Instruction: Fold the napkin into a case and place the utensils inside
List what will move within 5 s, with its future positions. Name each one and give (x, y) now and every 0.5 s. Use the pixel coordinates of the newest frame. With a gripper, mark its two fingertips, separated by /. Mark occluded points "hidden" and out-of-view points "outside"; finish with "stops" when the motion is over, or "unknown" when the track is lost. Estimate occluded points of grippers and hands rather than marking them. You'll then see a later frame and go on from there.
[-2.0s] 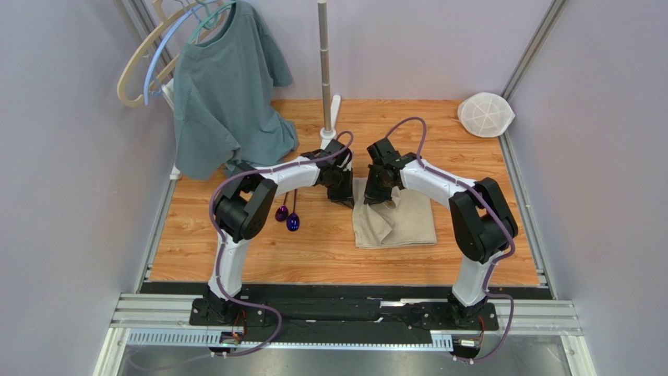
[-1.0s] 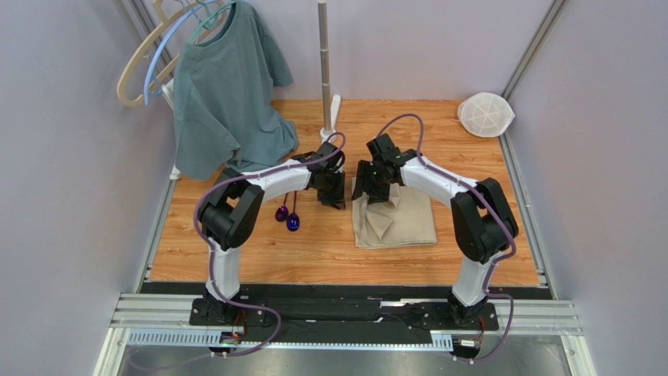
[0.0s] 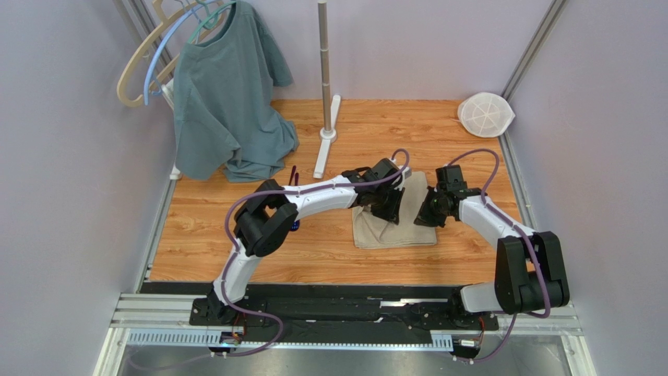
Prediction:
robot's left gripper: (398, 223)/(398, 223) (402, 216)/(402, 216) (339, 162)/(341, 162) (360, 186)/(360, 186) (352, 177)/(352, 177) (352, 186)/(357, 186) (362, 229)/(363, 229) (364, 228)/(364, 228) (364, 232)/(365, 232) (360, 238)/(363, 239) (351, 174)/(352, 174)
robot's right gripper: (416, 222)/(416, 222) (413, 225)/(413, 225) (410, 222)/(410, 222) (389, 214)/(390, 214) (352, 226)/(352, 226) (390, 206)/(401, 209) (414, 224)/(422, 228) (426, 230)/(426, 230) (433, 228)/(433, 228) (439, 229)/(439, 229) (411, 173)/(414, 175)

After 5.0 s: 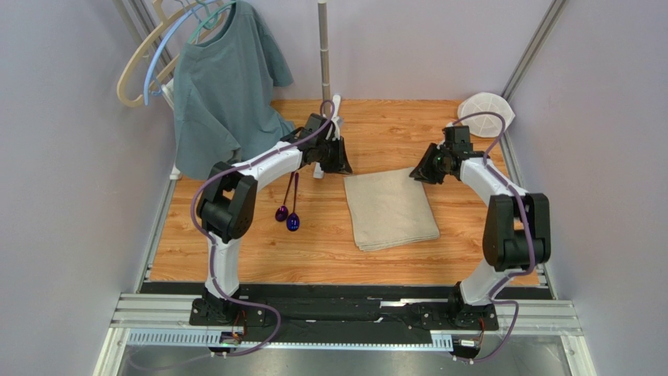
beige cloth napkin: (391, 209) (391, 209) (395, 219) (397, 223) (392, 227) stops
robot's left gripper: (351, 173)/(352, 173) (350, 184)/(352, 183) (347, 218)/(351, 218) (360, 206)/(361, 206) (352, 228)/(352, 228) (355, 231)/(356, 231) (358, 231)/(358, 231) (357, 233)/(357, 233) (356, 234)/(356, 234) (351, 230)/(352, 230) (336, 232)/(336, 232)
robot's right gripper: (412, 175)/(416, 177) (405, 170)/(408, 171) (400, 184)/(417, 188) (409, 245)/(418, 247) (407, 214)/(414, 216) (395, 201)/(412, 205) (407, 270)/(414, 274) (409, 275)/(416, 280) (407, 273)/(410, 275) (408, 260)/(408, 260) (374, 199)/(374, 199)

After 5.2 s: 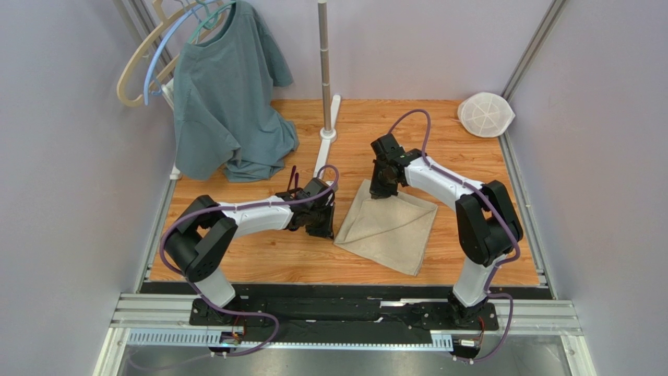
robot's left gripper: (333, 237)/(333, 237) (334, 226)/(334, 226) (346, 225)/(346, 225) (351, 225)/(351, 225) (355, 221)/(355, 221) (355, 223)/(355, 223) (348, 232)/(348, 232) (343, 235)/(343, 235) (341, 238)/(341, 238) (348, 240)/(348, 240) (348, 240)/(348, 240)
robot's right gripper: (375, 196)/(375, 196) (369, 191)/(369, 191) (371, 189)/(371, 189) (368, 187)/(368, 187) (366, 186)/(372, 187) (399, 202)/(408, 205) (418, 200)/(423, 203) (414, 196)/(419, 199) (413, 200)/(422, 204) (372, 213)/(377, 215) (401, 210)/(407, 212)

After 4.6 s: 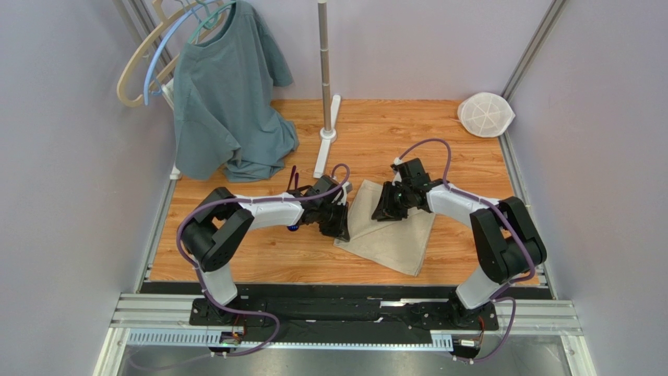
beige cloth napkin: (387, 228) (386, 229) (386, 229) (387, 229) (393, 230) (390, 231) (391, 231) (392, 230) (382, 235) (370, 244) (370, 249)
robot's left gripper: (349, 240)/(349, 240) (348, 240)/(348, 240) (348, 229)/(351, 229) (357, 238)/(360, 238) (351, 231)/(365, 233) (334, 215)/(346, 212) (341, 214)/(350, 212) (344, 212)/(345, 212) (343, 210)/(343, 210) (327, 206)/(327, 206) (336, 210)/(336, 210)
robot's right gripper: (374, 216)/(378, 217) (407, 206)/(414, 209) (412, 195)/(425, 199) (414, 229)/(423, 233) (407, 206)/(424, 209) (359, 242)/(376, 235) (351, 258)/(368, 249) (354, 263)/(366, 256) (356, 256)/(356, 256) (327, 263)/(327, 263) (339, 267)/(339, 267)

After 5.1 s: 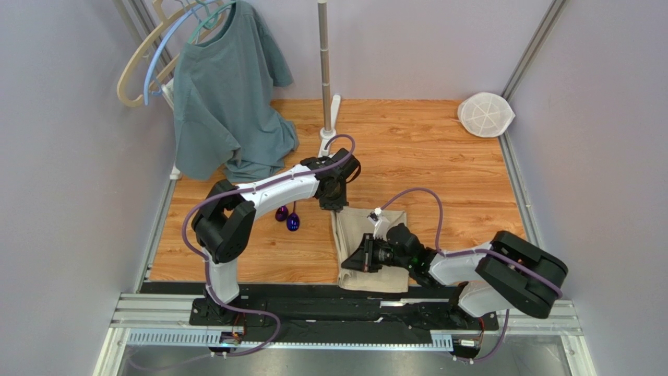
beige cloth napkin: (372, 250) (371, 252) (371, 254) (371, 253) (372, 253) (369, 251) (324, 232) (295, 224) (324, 230) (340, 230) (341, 230)
robot's left gripper: (337, 209)/(337, 209) (327, 206)/(333, 206) (323, 213)/(336, 212) (327, 223)/(339, 221) (321, 227)/(334, 224) (333, 224)/(333, 224) (307, 195)/(307, 195) (303, 177)/(303, 177) (364, 206)/(364, 206) (368, 196)/(380, 197) (366, 179)/(377, 180)
robot's right gripper: (341, 265)/(341, 265) (342, 268)/(342, 268) (343, 271)/(343, 271) (344, 271)/(344, 271) (344, 270)/(344, 270) (341, 267)/(341, 267) (306, 250)/(306, 250) (299, 239)/(299, 239) (357, 253)/(357, 253) (374, 250)/(382, 252) (394, 237)/(407, 242)

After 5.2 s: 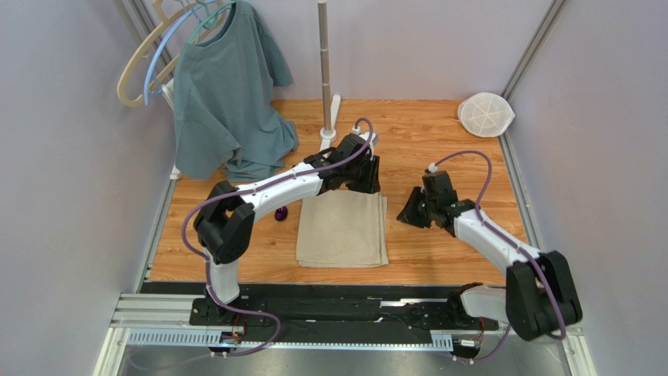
robot's left gripper: (370, 188)/(379, 189) (374, 191)/(385, 193) (374, 196)/(381, 197) (375, 198)/(375, 198) (377, 197)/(377, 197) (373, 218)/(385, 221) (373, 243)/(386, 248) (376, 251)/(387, 256) (380, 254)/(389, 258) (382, 260)/(382, 260) (380, 261)/(388, 265)
robot's right gripper: (398, 218)/(402, 220) (385, 196)/(385, 196) stops

